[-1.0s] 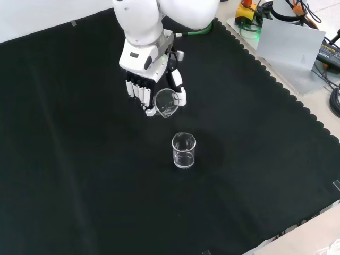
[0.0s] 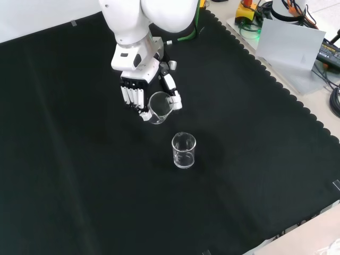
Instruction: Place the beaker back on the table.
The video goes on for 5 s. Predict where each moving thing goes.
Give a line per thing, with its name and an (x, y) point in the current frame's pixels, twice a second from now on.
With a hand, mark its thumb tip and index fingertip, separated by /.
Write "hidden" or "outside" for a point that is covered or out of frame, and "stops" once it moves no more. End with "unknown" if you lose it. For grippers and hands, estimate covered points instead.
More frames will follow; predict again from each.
clear glass beaker: (159, 108) (159, 118) (154, 123) (153, 127) (152, 131) (151, 135) (152, 137) (145, 138) stops
white five-fingered robot hand: (176, 107)/(149, 117) (175, 116)/(148, 127) (169, 122)/(142, 131) (168, 126)/(142, 134) (167, 130)/(141, 137) (166, 134)/(140, 141) (167, 135)/(141, 142) (159, 137)/(134, 142) (157, 135)/(126, 144) (159, 129)/(123, 135) (160, 123)/(122, 126)

